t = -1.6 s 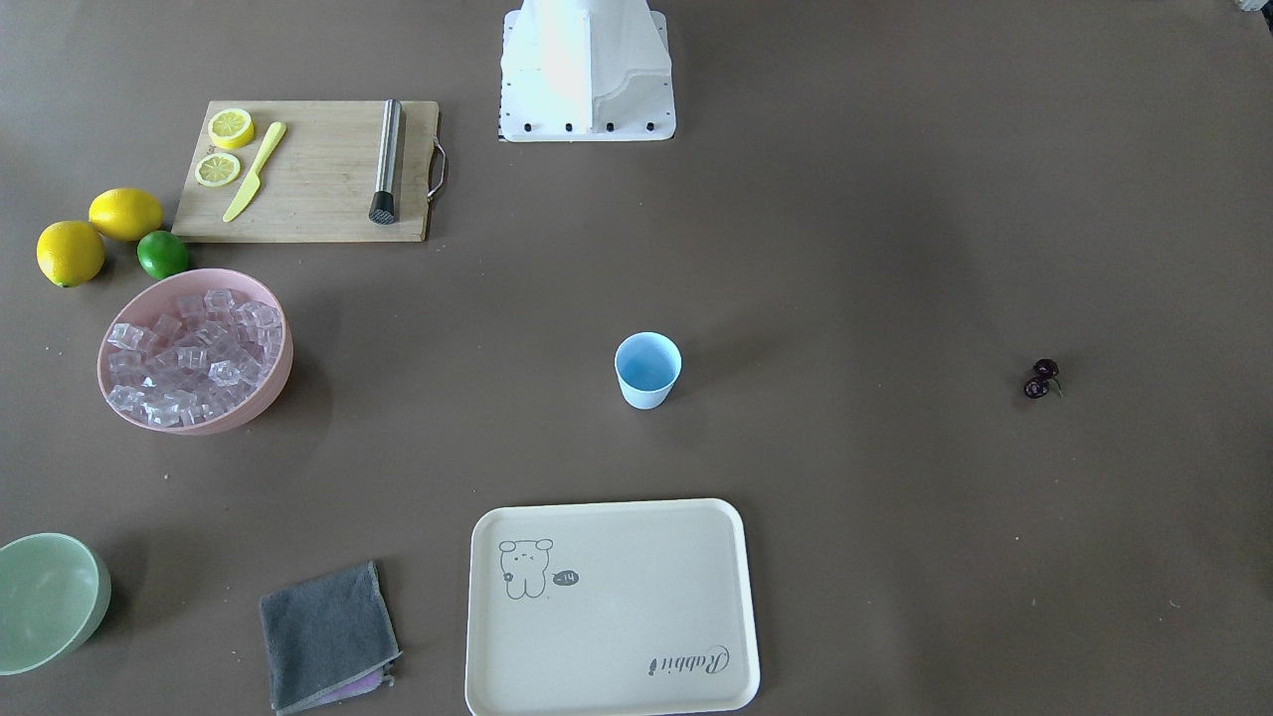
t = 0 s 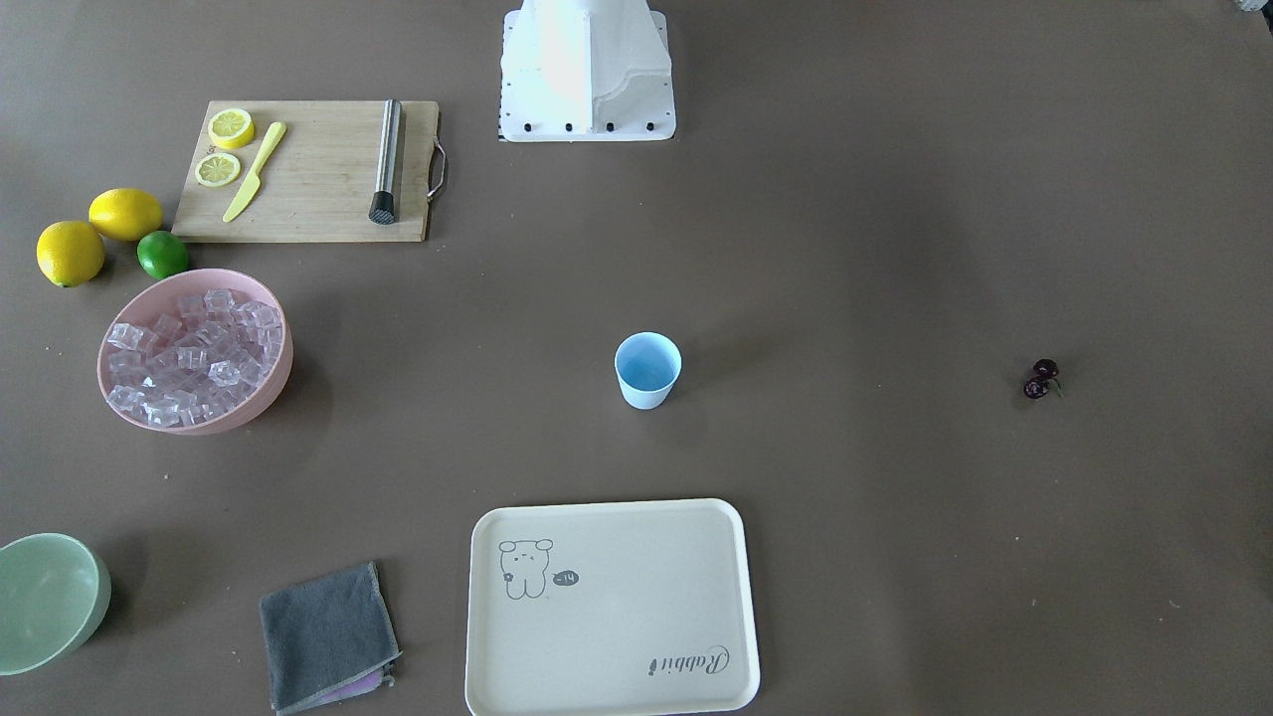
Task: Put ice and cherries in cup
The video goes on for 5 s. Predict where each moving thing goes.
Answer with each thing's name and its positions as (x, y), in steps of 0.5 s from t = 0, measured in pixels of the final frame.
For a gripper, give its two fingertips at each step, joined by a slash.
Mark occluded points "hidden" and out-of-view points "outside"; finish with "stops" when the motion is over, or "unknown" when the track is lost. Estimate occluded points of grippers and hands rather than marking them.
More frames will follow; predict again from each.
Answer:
robot's right gripper: outside outside outside outside (89, 396)/(5, 380) (135, 402)/(62, 378) (150, 401)/(92, 374) (147, 401)/(101, 379) stops

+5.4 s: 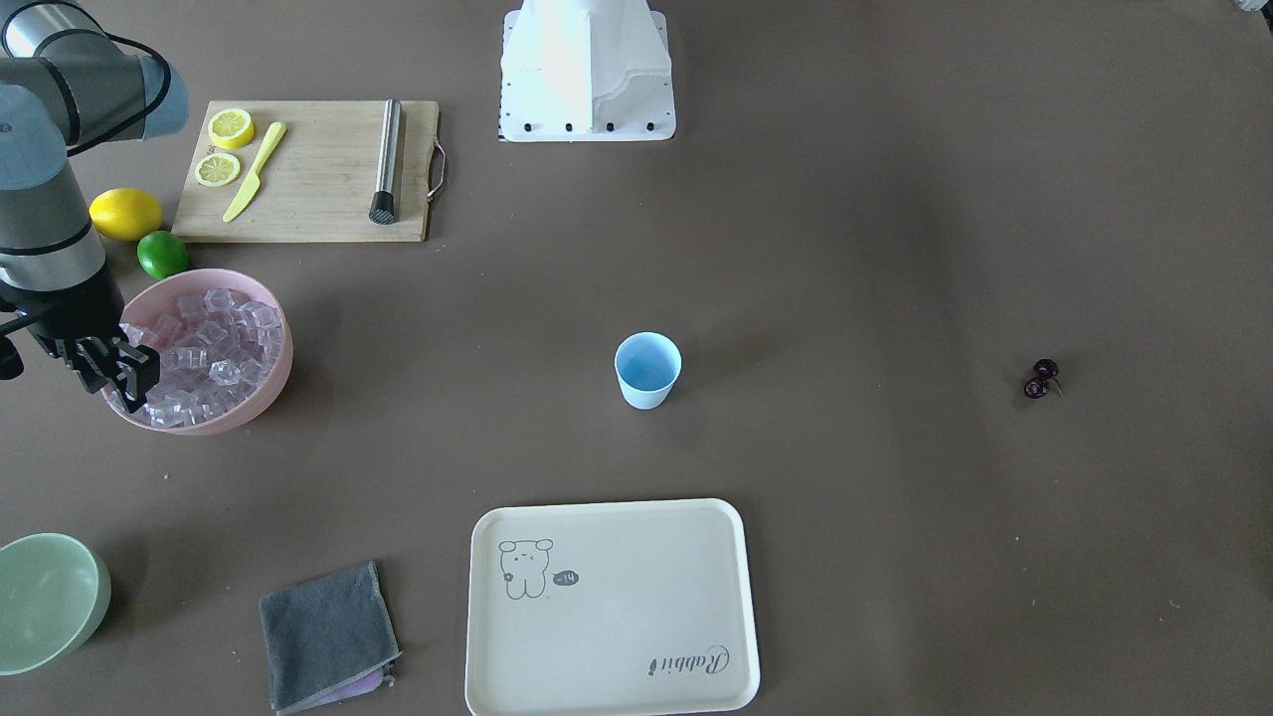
clear ice cube: (125, 398) (125, 398) (125, 398) (124, 398) (116, 398) (146, 392) (222, 380) (309, 366) (442, 342) (534, 334) (583, 343)
robot's right gripper: (138, 407)/(101, 389) (138, 407)/(102, 389) (133, 406)/(102, 390) (130, 404)/(108, 392) (120, 405)/(105, 395) (97, 388)/(83, 379) (154, 373)/(138, 366) (316, 364)/(296, 359) (465, 336)/(445, 335) (557, 326)/(538, 326) (603, 345)/(585, 347)

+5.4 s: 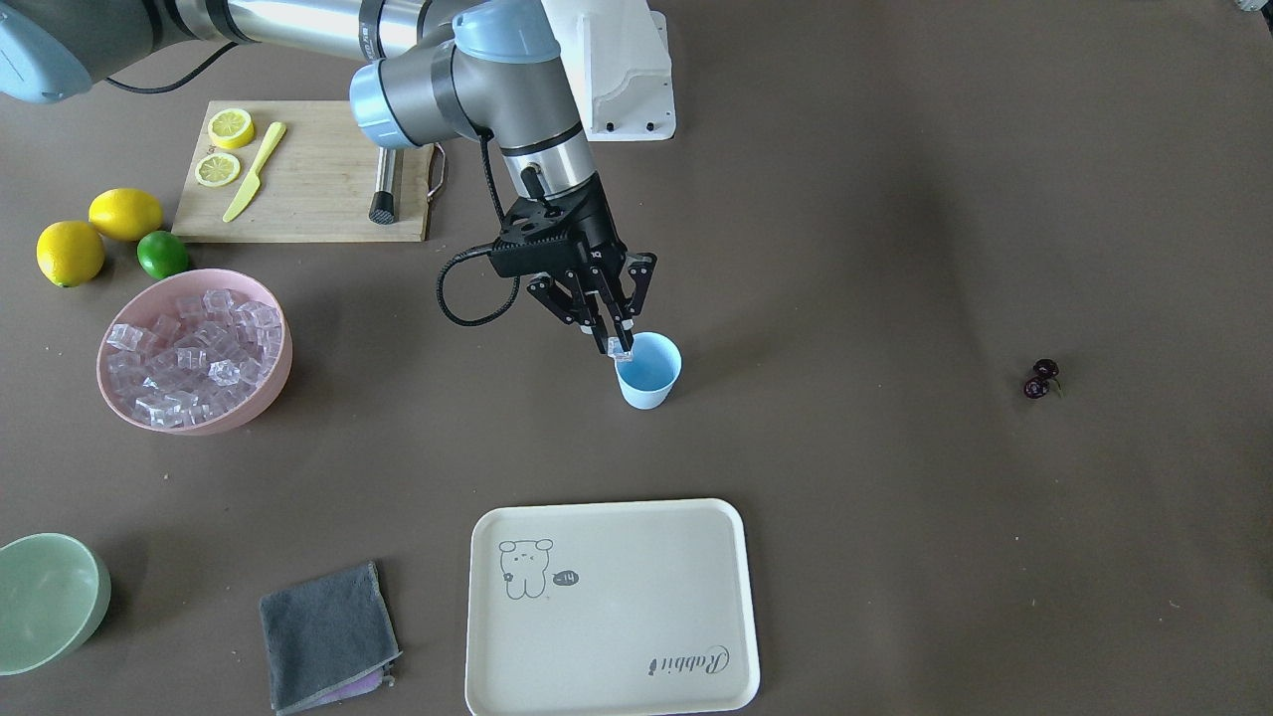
clear ice cube: (621, 350) (633, 363) (645, 376) stops
robot's right gripper: (628, 349)/(610, 351) (652, 354)/(634, 357) (659, 365)/(639, 368) (657, 343)/(593, 357) (581, 339)/(504, 356) (424, 363)/(342, 377) (245, 386)/(160, 387) (157, 398)/(71, 378) (196, 397)/(122, 373) (204, 398)/(142, 377) (203, 397)/(153, 383)

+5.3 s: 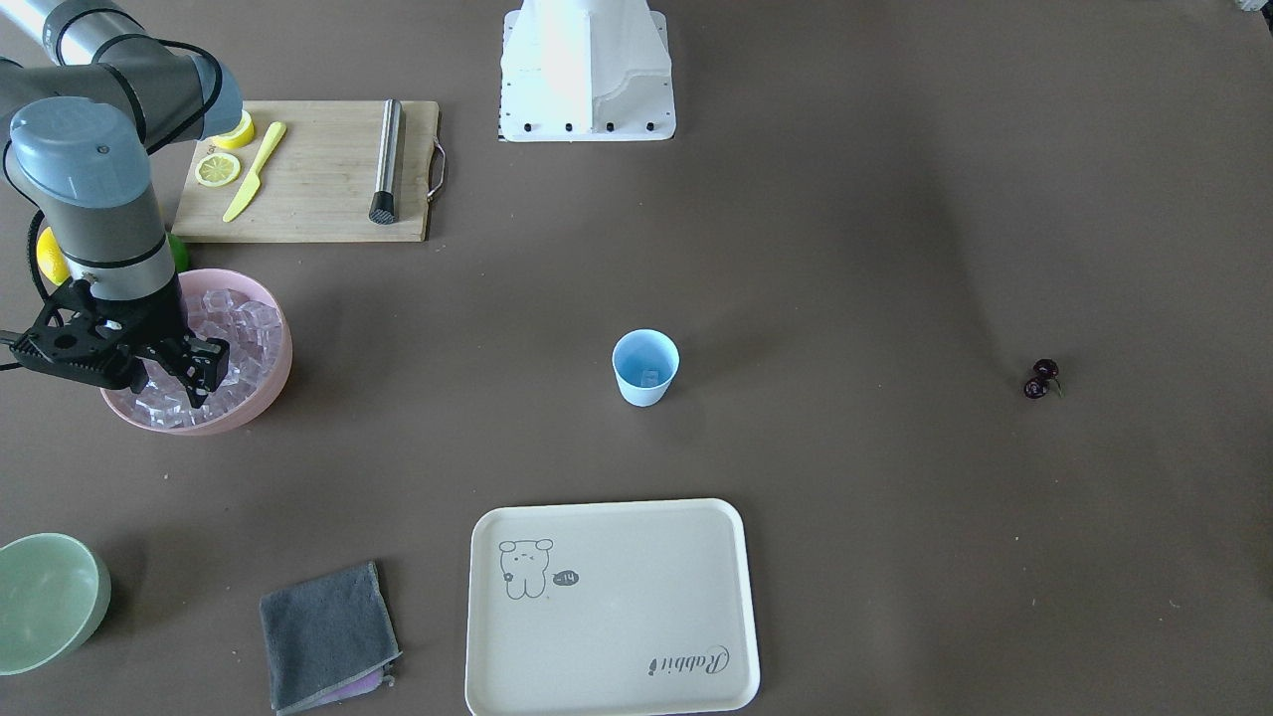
clear ice cube: (163, 412) (160, 412) (155, 412) (150, 412) (144, 412) (156, 406) (189, 393) (292, 375) (420, 355) (495, 348) (554, 346)
robot's right gripper: (200, 402)/(145, 389) (197, 409)/(136, 396) (189, 413)/(128, 400) (182, 415)/(135, 404) (170, 410)/(150, 405) (161, 400)/(140, 396) (203, 387)/(181, 385) (323, 368)/(301, 368) (438, 347)/(417, 347) (541, 327)/(522, 328) (593, 331)/(575, 332)

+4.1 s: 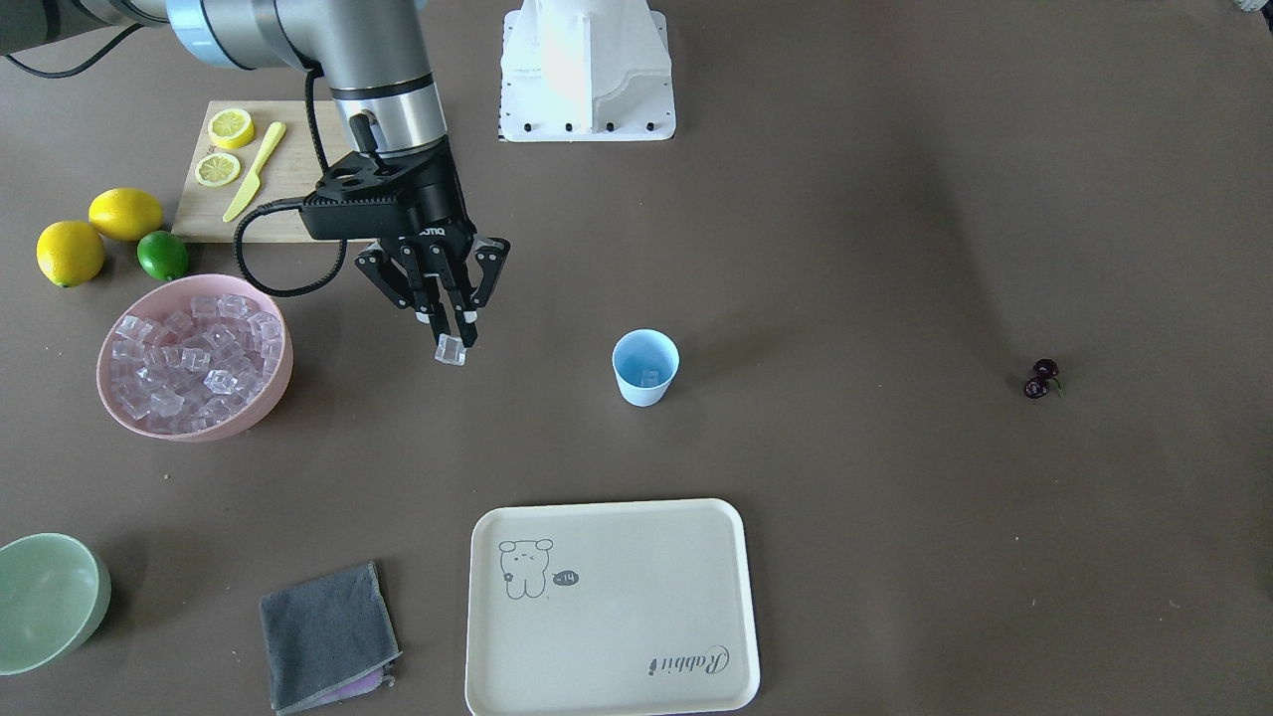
clear ice cube: (449, 350) (509, 348) (568, 345) (612, 343) (632, 346) (638, 365) stops
robot's right gripper: (467, 345)/(447, 345) (554, 322)/(535, 323) (603, 337)/(585, 339) (623, 333)/(605, 335) (647, 339)/(629, 342) (650, 350)/(633, 353) (683, 342)/(620, 353) (619, 341)/(540, 355) (478, 339)/(393, 348) (331, 352)/(238, 361) (201, 337)/(107, 342)

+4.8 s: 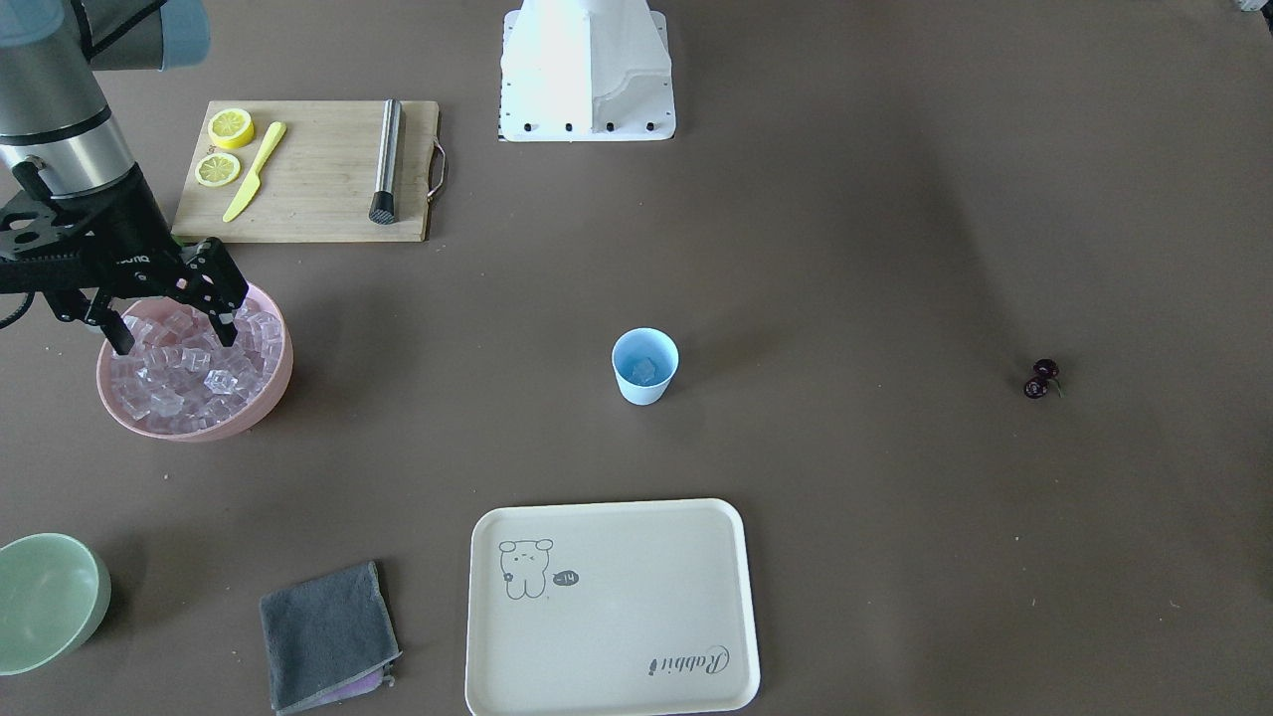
clear ice cube: (195, 360) (195, 360) (195, 360) (195, 360) (195, 360) (194, 361) (194, 363) (196, 367) (216, 371) (275, 374) (334, 376)
robot's right gripper: (231, 343)/(135, 351) (166, 331)/(75, 329) (180, 348)/(113, 337) (201, 369)/(142, 358) (220, 367)/(165, 355) (233, 364)/(179, 349) (227, 371)/(175, 356) (221, 373)/(190, 364) (217, 375)/(197, 370) (202, 382)/(180, 378) (303, 390)/(279, 391)

